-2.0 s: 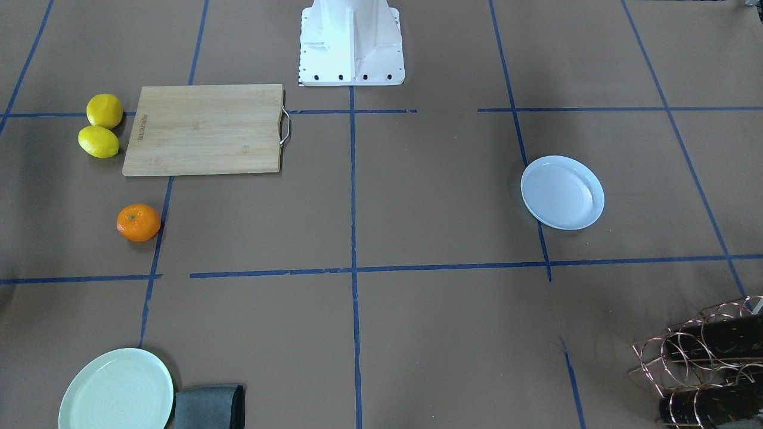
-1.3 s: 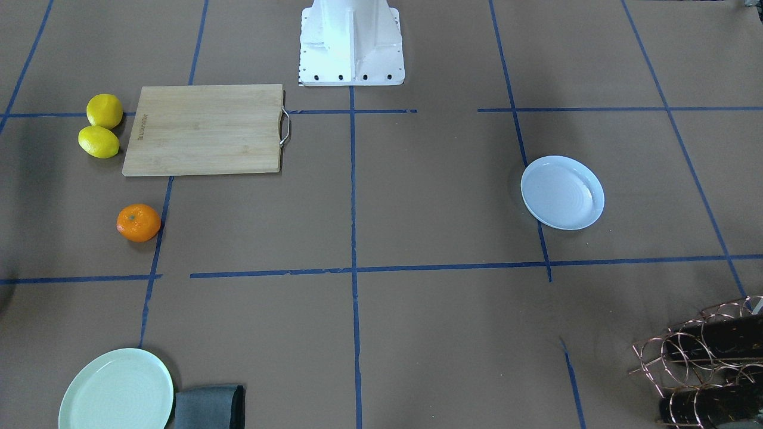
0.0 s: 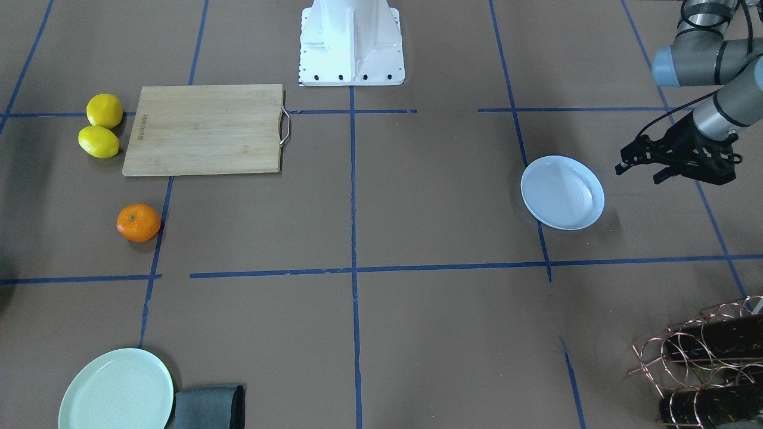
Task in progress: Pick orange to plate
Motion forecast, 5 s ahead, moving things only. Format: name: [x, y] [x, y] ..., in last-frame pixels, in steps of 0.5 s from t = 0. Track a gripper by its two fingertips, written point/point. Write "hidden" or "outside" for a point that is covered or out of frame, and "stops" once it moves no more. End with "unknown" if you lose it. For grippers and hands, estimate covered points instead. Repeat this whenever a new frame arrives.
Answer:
pale blue plate: [561, 192] [561, 192] [551, 193] [538, 194] [525, 195] [460, 195] [377, 195] [356, 197] stops
robot's left gripper: [651, 181]/[616, 172] [619, 188]/[587, 182] [607, 189]/[590, 186] [602, 191]/[591, 189] [577, 190]/[577, 190] [492, 191]/[491, 191] [407, 187]/[406, 187] [395, 188]/[394, 188] [398, 176]/[377, 173] [403, 154]/[371, 145] [404, 155]/[372, 146]
robot's right gripper: outside outside outside outside outside outside outside outside outside [37, 193]/outside [118, 202]/[73, 209]

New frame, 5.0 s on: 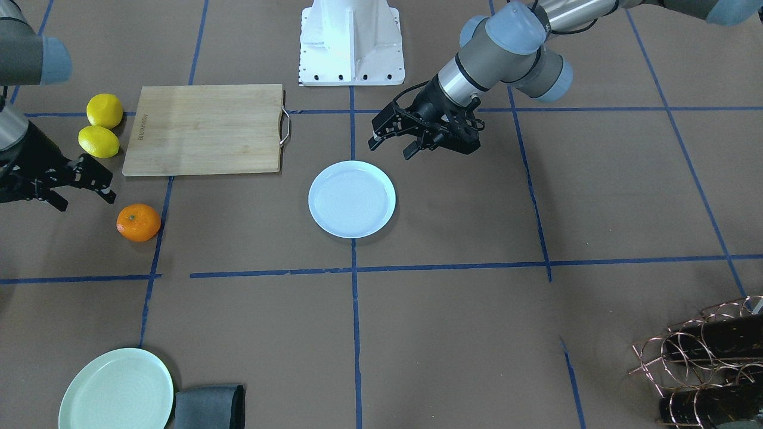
orange: [138, 222] [138, 222] [138, 222] [138, 222] [159, 219] [223, 210] [287, 200] [339, 193] [347, 192] stops
robot's left gripper: [404, 155]/[372, 146] [405, 157]/[373, 148] [406, 160]/[374, 151] [406, 162]/[374, 153] [405, 161]/[373, 153] [404, 160]/[372, 150] [414, 145]/[382, 133] [432, 137]/[402, 125] [433, 138]/[402, 127] [432, 137]/[401, 125] [454, 139]/[422, 128]
robot's right gripper: [112, 201]/[68, 208] [149, 218]/[103, 219] [152, 224]/[107, 224] [159, 225]/[115, 224] [164, 231]/[124, 229] [191, 219]/[155, 217] [311, 195]/[277, 190] [360, 201]/[328, 196] [366, 200]/[334, 196] [373, 189]/[334, 186] [276, 156]/[235, 155]

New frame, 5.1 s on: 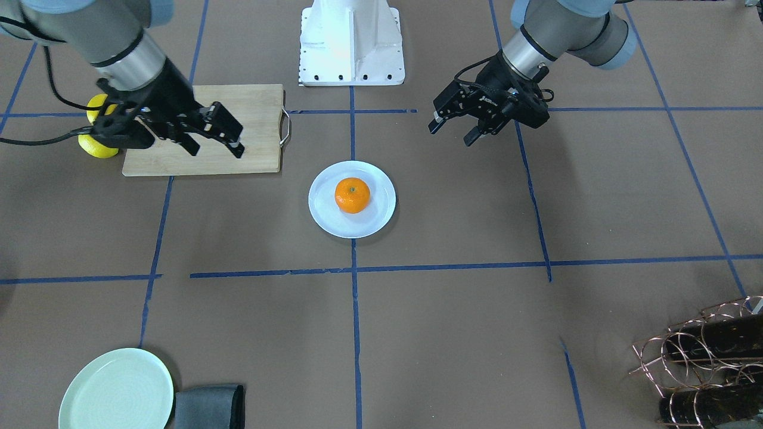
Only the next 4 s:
robot's left gripper: [463, 142]/[431, 131] [548, 161]/[512, 148] [672, 160]/[632, 142] [745, 146]/[705, 127] [747, 137]/[707, 121] outside/[723, 123] outside/[722, 118] stops
robot's right gripper: [247, 156]/[205, 154] [72, 169]/[27, 172] outside outside outside outside outside stops

